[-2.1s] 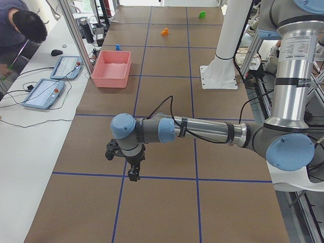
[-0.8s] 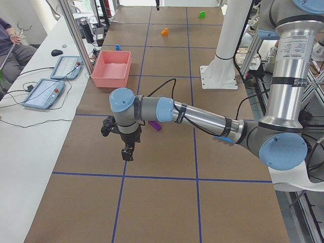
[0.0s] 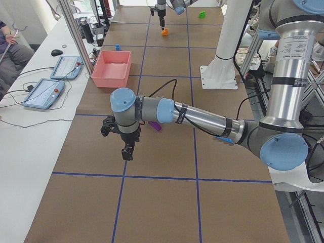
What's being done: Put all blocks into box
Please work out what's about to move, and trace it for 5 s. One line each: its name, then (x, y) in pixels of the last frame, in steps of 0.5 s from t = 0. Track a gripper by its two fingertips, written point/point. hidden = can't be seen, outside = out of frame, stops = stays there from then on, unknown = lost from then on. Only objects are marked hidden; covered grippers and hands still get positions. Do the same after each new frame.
orange block: (165, 32) (165, 32) (165, 32) (161, 29) (154, 24) (147, 18) (138, 20) (126, 30) (115, 39) (113, 49) (110, 59)
robot's left gripper: (130, 159)/(137, 142) (131, 158)/(136, 142) (131, 158)/(137, 141) (131, 156)/(137, 140) (129, 148)/(134, 131) (135, 126)/(141, 112) (145, 113)/(151, 101) (146, 116)/(152, 105) (146, 120)/(152, 110) (149, 121)/(155, 112) (151, 124)/(157, 115)
robot's right gripper: (163, 31)/(161, 27) (165, 34)/(164, 30) (166, 36)/(165, 32) (167, 36)/(166, 35) (163, 29)/(163, 28) (152, 21)/(152, 20) (140, 25)/(141, 24) (128, 37)/(129, 35) (116, 44)/(118, 43) (108, 51)/(110, 49) (106, 54)/(107, 52)

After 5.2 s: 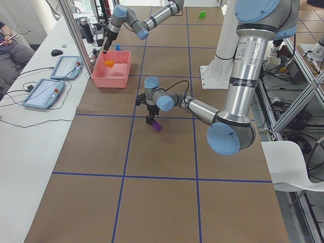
purple block: (154, 124) (155, 124) (157, 119) (145, 95) (130, 70) (118, 65) (108, 62) (110, 70) (113, 75) (115, 78) (114, 78)
robot's left gripper: (151, 125)/(157, 116) (151, 125)/(157, 116) (153, 120)/(154, 116) (146, 98)/(148, 95) (124, 69)/(125, 65) (108, 58)/(109, 54) (104, 64)/(105, 61) (106, 70)/(107, 67) (108, 71)/(109, 68) (111, 72)/(112, 64) (111, 68)/(114, 60)
robot's right gripper: (105, 54)/(107, 51) (103, 53)/(107, 48) (103, 43)/(106, 39) (109, 33)/(110, 28) (111, 34)/(111, 27) (114, 42)/(114, 35) (118, 47)/(118, 40) (120, 49)/(120, 43) (119, 51)/(119, 44) (117, 49)/(118, 45) (114, 45)/(114, 42)

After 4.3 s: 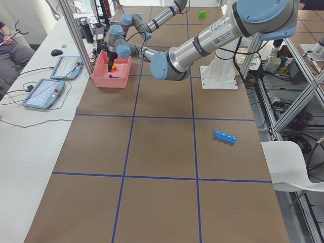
small blue block: hidden hidden hidden hidden (111, 55) (113, 58) (115, 64) (117, 71) stops
robot's left gripper: (110, 72)/(111, 66) (111, 70)/(113, 61) (114, 69)/(116, 60) (125, 82)/(129, 73) (146, 104)/(151, 95) (165, 126)/(169, 114) (186, 139)/(188, 126) (202, 138)/(202, 126) (214, 136)/(214, 125) (219, 139)/(219, 127) (221, 141)/(221, 130)
robot's right gripper: (118, 50)/(118, 44) (116, 47)/(116, 45) (113, 42)/(113, 39) (113, 40)/(113, 38) (111, 53)/(112, 50) (111, 56)/(112, 52) (112, 52)/(114, 46) (117, 48)/(119, 42) (124, 43)/(126, 37) (135, 36)/(137, 29) (149, 29)/(149, 22)

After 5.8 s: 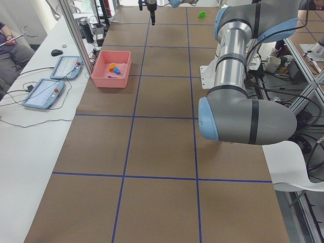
long blue block: hidden hidden hidden hidden (169, 85) (141, 74) (125, 63) (110, 51) (100, 43) stops
robot's left gripper: (222, 138)/(223, 133) (223, 130)/(223, 126) (216, 111)/(215, 107) (197, 98)/(197, 93) (169, 88)/(169, 83) (140, 76)/(140, 71) (118, 64)/(117, 59) (102, 52)/(101, 47) (100, 45)/(98, 41) stops
robot's right gripper: (154, 26)/(152, 18) (156, 19)/(154, 12) (159, 16)/(156, 10) (163, 14)/(160, 9) (175, 11)/(171, 7) (187, 12)/(183, 9) (198, 12)/(193, 9) (201, 13)/(197, 10) (202, 13)/(198, 10) (203, 14)/(199, 11) (202, 15)/(198, 13)

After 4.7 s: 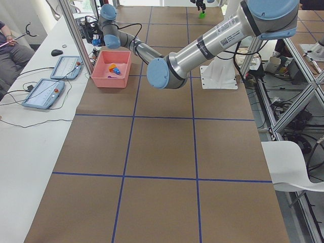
long blue block: (101, 42) (101, 42) (102, 42) (110, 51) (119, 61) (123, 65) stops
green block: (202, 15) (202, 14) (201, 14) (200, 14) (198, 13) (188, 10) (168, 4) (151, 8) (137, 27) (123, 47) (119, 57)
robot's left gripper: (101, 45)/(100, 40) (102, 45)/(100, 40) (103, 45)/(101, 40) (104, 46)/(103, 42) (109, 50)/(106, 42) (113, 54)/(109, 42) (117, 67)/(113, 55) (125, 95)/(123, 81) (136, 115)/(135, 100) (141, 121)/(139, 107) (141, 123)/(140, 109)
robot's right gripper: (203, 14)/(199, 12) (202, 16)/(198, 14) (201, 17)/(199, 15) (200, 17)/(199, 16) (198, 17)/(196, 16) (192, 13)/(190, 12) (169, 2)/(168, 1) (146, 6)/(146, 6) (121, 30)/(122, 29) (115, 50)/(116, 48) (116, 57)/(116, 55)

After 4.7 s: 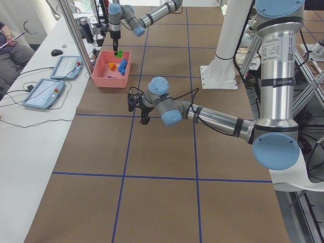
green block: (118, 54) (120, 59) (121, 64) (123, 68) stops
robot's left gripper: (141, 122)/(140, 107) (141, 124)/(140, 110) (140, 129)/(139, 114) (136, 151)/(140, 137) (137, 163)/(144, 149) (140, 168)/(146, 153) (141, 167)/(146, 151) (137, 165)/(142, 149) (135, 174)/(141, 157) stops
robot's right gripper: (116, 55)/(116, 53) (115, 57)/(116, 53) (112, 44)/(114, 38) (126, 26)/(125, 21) (139, 21)/(140, 16) (149, 11)/(150, 7) (159, 8)/(159, 5) (160, 6)/(160, 3) stops

